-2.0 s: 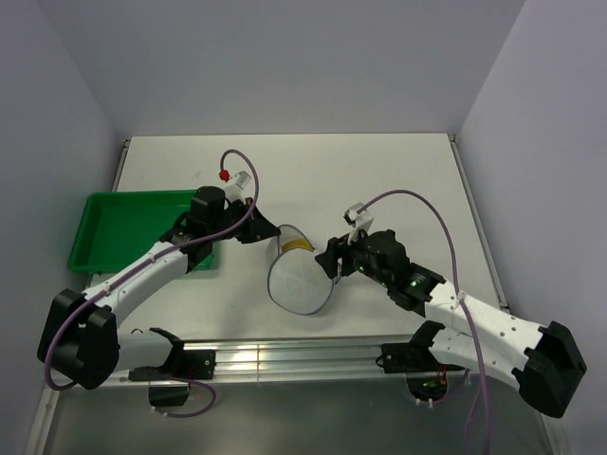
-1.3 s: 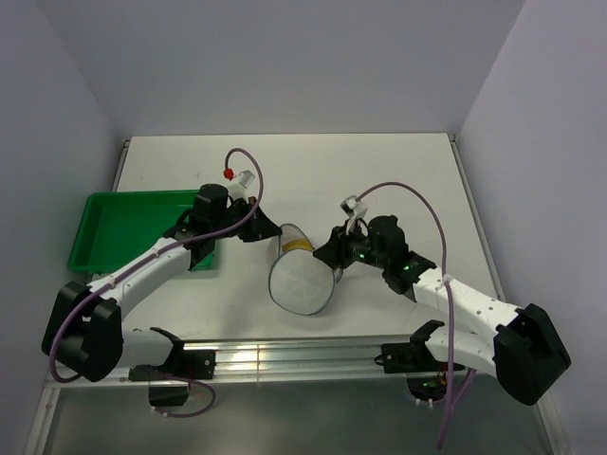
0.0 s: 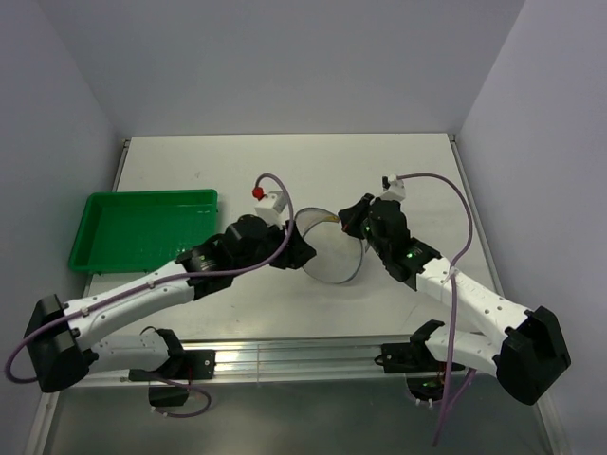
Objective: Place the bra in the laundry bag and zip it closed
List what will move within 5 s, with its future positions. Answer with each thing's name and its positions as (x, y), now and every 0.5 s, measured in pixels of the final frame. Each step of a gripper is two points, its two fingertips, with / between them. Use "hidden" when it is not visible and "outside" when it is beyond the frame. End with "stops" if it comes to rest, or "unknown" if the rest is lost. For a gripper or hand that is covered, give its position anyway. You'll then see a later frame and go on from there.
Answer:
white mesh laundry bag: (331, 246) (334, 248) (325, 247) (333, 252) (335, 257) (335, 253) (337, 238) (340, 244) (355, 260) (357, 263) (342, 249)
yellow bra: (333, 238) hidden (337, 249) (340, 246) (342, 251) (342, 253) hidden hidden hidden hidden hidden
robot's left gripper: (301, 248)/(314, 251) (320, 240)/(341, 241) (299, 226)/(324, 229) (310, 254)/(327, 257) (335, 249)/(348, 250) (331, 242)/(347, 243) (338, 233)/(338, 233) (334, 239)/(334, 239) (355, 257)/(355, 257) (354, 258)/(354, 258) (324, 246)/(346, 259)
robot's right gripper: (342, 212)/(342, 212) (340, 216)/(340, 216) (340, 220)/(340, 220) (343, 227)/(343, 227) (342, 229)/(342, 229) (340, 230)/(340, 230) (338, 229)/(338, 229) (340, 231)/(353, 236) (343, 235)/(358, 241) (345, 241)/(354, 245) (338, 235)/(338, 235)

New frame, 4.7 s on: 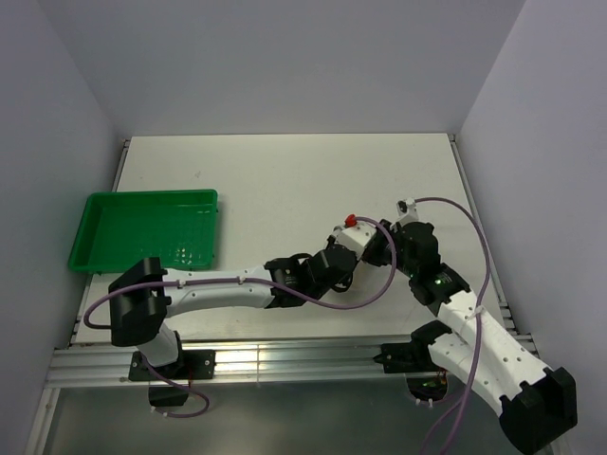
white mesh laundry bag: (357, 263) (328, 236) (327, 239) (327, 240) (328, 240) (331, 239) (328, 248) (319, 252) (331, 252) (334, 255) (322, 257)
robot's left gripper: (351, 255)/(355, 258) (304, 244)/(316, 248) (318, 280)/(327, 281) (326, 266)/(339, 266) (328, 259)/(339, 257) (331, 256)/(334, 256) (327, 265)/(327, 265) (304, 272)/(304, 272) (320, 267)/(320, 267) (332, 267)/(332, 267) (325, 261)/(325, 261)
robot's right gripper: (348, 243)/(348, 243) (328, 222)/(328, 222) (331, 225)/(331, 225) (332, 229)/(332, 229) (335, 229)/(335, 229) (336, 230)/(336, 230) (335, 236)/(335, 236) (334, 234)/(335, 235) (344, 236)/(359, 241) (347, 255)/(364, 263) (330, 234)/(343, 238)

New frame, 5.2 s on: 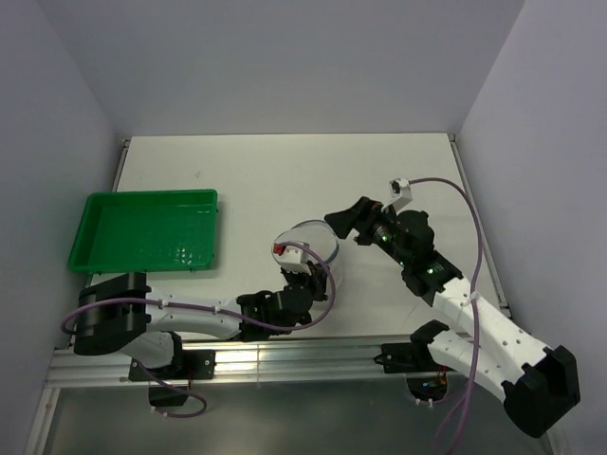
robot's left gripper: (328, 267)/(328, 267) (335, 270)/(335, 270) (337, 270)/(337, 270) (338, 271)/(338, 271) (310, 280)/(310, 280) (295, 280)/(295, 280) (318, 278)/(318, 278) (323, 280)/(323, 280) (307, 284)/(307, 284) (291, 282)/(291, 282) (322, 276)/(322, 276)
robot's right gripper: (327, 216)/(349, 220) (341, 255)/(358, 260) (337, 262)/(347, 265) (338, 255)/(340, 255) (347, 245)/(347, 245) (341, 236)/(357, 241) (328, 267)/(342, 269) (322, 264)/(327, 265) (334, 254)/(334, 254) (335, 237)/(337, 238) (331, 254)/(346, 256)

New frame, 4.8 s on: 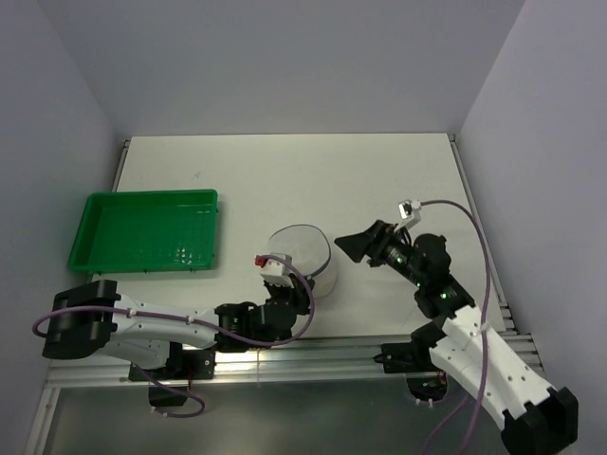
white mesh laundry bag: (303, 261) (307, 265) (313, 263) (316, 264) (329, 264) (322, 266) (322, 266) (326, 264) (325, 263) (323, 248) (309, 230)
robot's left gripper: (313, 280)/(313, 280) (327, 278)/(327, 278) (304, 282)/(304, 282) (287, 282)/(287, 282) (317, 276)/(317, 276) (316, 271)/(316, 271) (324, 274)/(324, 274) (318, 277)/(318, 277) (305, 277)/(305, 277) (276, 269)/(299, 270) (248, 263)/(273, 261)
robot's right gripper: (336, 238)/(352, 240) (328, 261)/(334, 263) (341, 252)/(341, 252) (336, 238)/(353, 243) (336, 261)/(354, 265) (341, 269)/(360, 271) (331, 265)/(343, 268) (339, 260)/(339, 260) (338, 260)/(338, 260) (331, 236)/(331, 236) (317, 221)/(337, 226)

